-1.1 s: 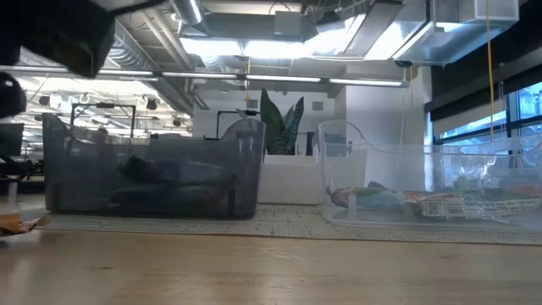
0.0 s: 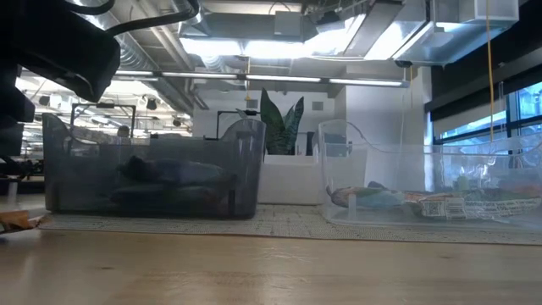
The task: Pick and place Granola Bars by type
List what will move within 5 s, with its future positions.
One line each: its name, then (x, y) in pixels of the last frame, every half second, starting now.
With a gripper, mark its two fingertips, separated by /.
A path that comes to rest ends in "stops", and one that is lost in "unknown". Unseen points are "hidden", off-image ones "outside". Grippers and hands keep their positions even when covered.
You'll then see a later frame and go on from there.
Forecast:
green and orange granola bar: (8, 223) (19, 163) hidden hidden hidden hidden hidden hidden (405, 51) (418, 119) (428, 174)
robot's right gripper: outside outside outside outside outside outside outside outside (401, 33)/(398, 47) (425, 139)/(419, 141) (450, 192)/(440, 189)

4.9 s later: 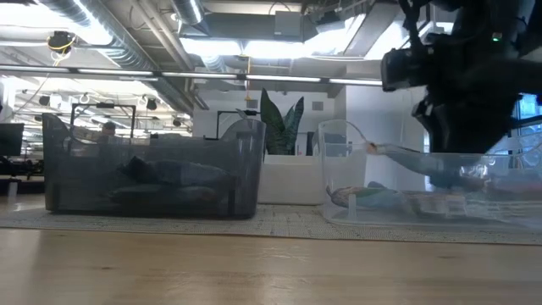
green and orange granola bar: (429, 167) (427, 202) stops
robot's left gripper: outside outside outside (151, 45)/(145, 19) (146, 74)/(142, 53) (151, 86)/(148, 68) stops
robot's right gripper: (439, 185)/(431, 182) (462, 189)/(444, 187) (423, 52)/(408, 70) (445, 56)/(435, 74) (471, 27)/(451, 56) (467, 30)/(446, 56) (459, 43)/(438, 70) (452, 51)/(434, 71) (507, 32)/(463, 53) stops

